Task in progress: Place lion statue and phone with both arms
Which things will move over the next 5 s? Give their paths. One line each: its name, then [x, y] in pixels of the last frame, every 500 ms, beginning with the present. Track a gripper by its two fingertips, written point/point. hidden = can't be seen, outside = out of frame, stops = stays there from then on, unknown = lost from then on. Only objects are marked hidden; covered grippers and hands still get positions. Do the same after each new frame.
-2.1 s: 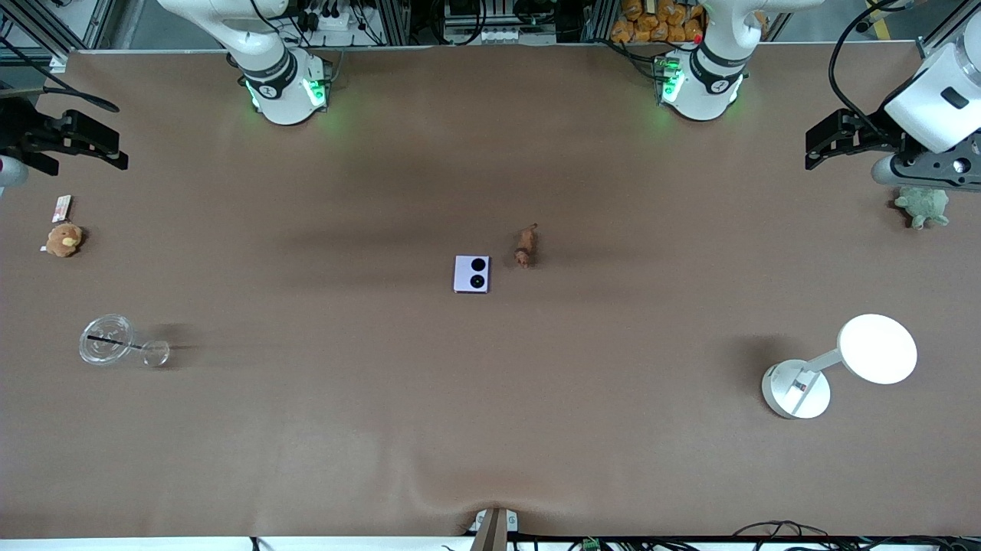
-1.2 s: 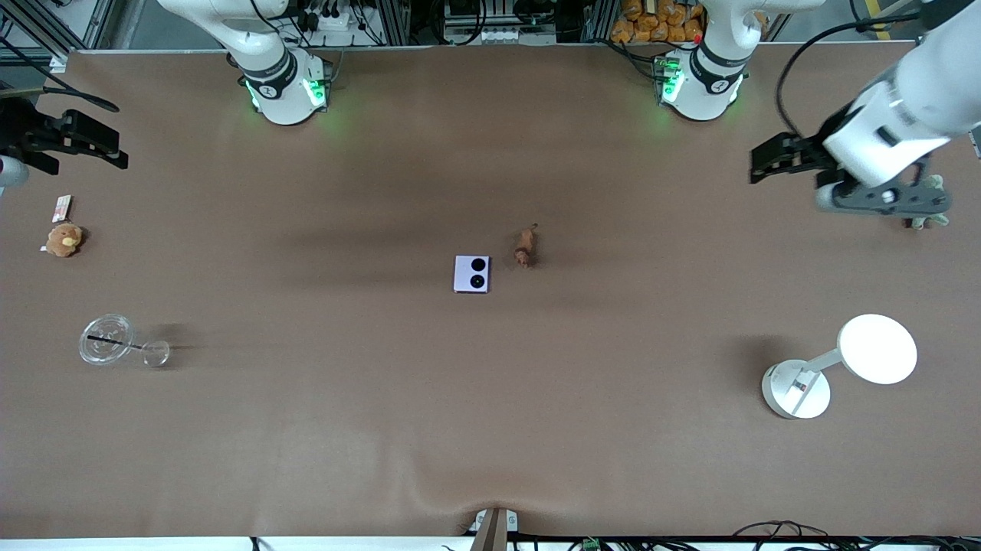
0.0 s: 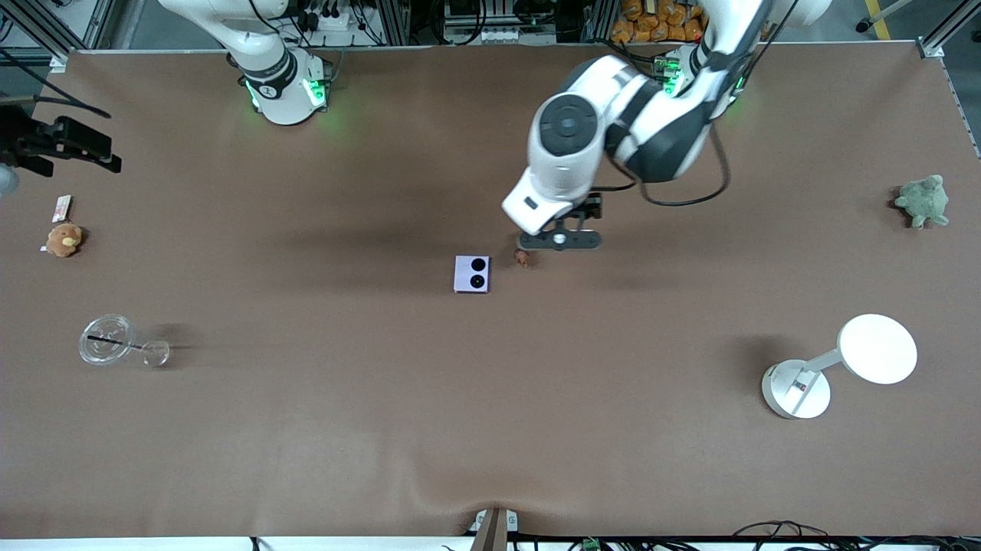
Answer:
brown lion statue: [526, 246] hidden hidden hidden hidden hidden [692, 353] [726, 361] [742, 350] stops
robot's left gripper: [529, 220]/[576, 220] [506, 235]/[549, 233] [503, 250]/[542, 250] [511, 254]/[537, 254] [515, 258]/[530, 257] [589, 316]/[606, 313] [684, 372]/[702, 370] [716, 385]/[734, 386] [733, 362]/[751, 364] [732, 363]/[761, 365] [734, 366]/[780, 368]
robot's right gripper: [56, 172]/[118, 167] [58, 180]/[119, 176] [94, 213]/[149, 209] [108, 220]/[161, 216] [162, 233]/[213, 236] [236, 244]/[285, 252] [320, 264]/[364, 267] [398, 273]/[439, 276] [431, 272]/[471, 275] [443, 272]/[481, 275] [451, 269]/[488, 271]

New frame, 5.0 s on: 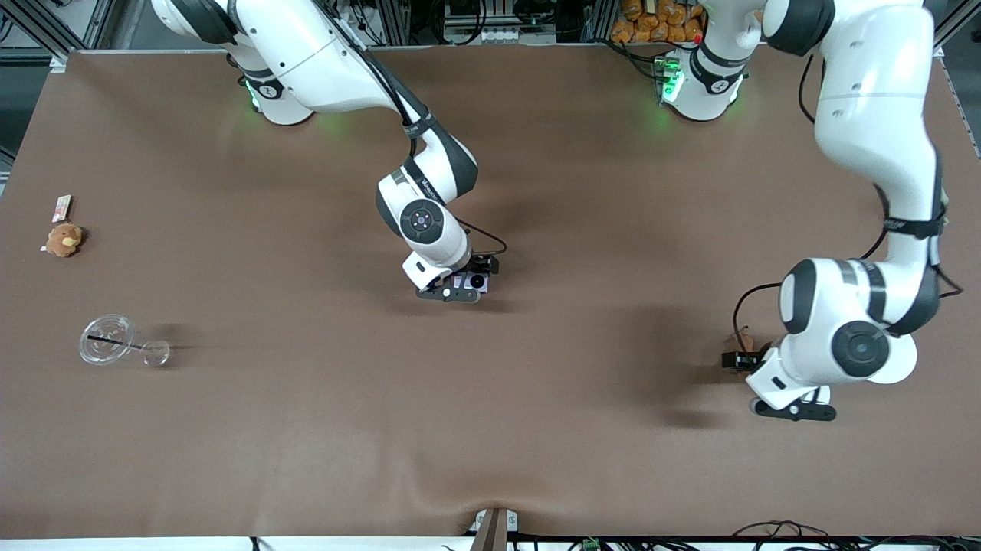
lavender flip phone: [472, 274] [456, 289] [439, 305] [342, 322] [253, 338] [219, 344] [213, 349] stops
robot's left gripper: [732, 366]/[778, 368] [766, 335]/[821, 337] [798, 274]/[859, 277] [825, 214]/[893, 217] [845, 197]/[913, 200] stops
robot's right gripper: [450, 269]/[488, 271] [453, 269]/[487, 270] [422, 290]/[455, 294] [310, 317]/[344, 328] [237, 329]/[270, 338] [202, 337]/[234, 345] [201, 343]/[233, 349] [188, 345]/[227, 349] [173, 343]/[216, 347] [125, 326]/[182, 322] [103, 289]/[159, 284]

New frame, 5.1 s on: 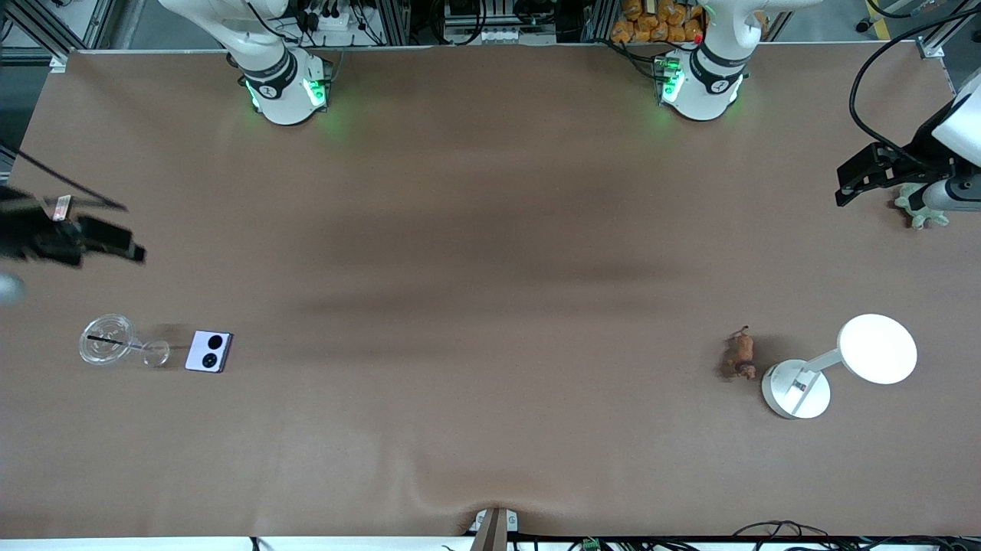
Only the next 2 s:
robot's right gripper: [86, 263]/[144, 258] [61, 177]/[121, 186] [82, 157]/[140, 166] [58, 158]/[113, 170] [54, 160]/[110, 169]

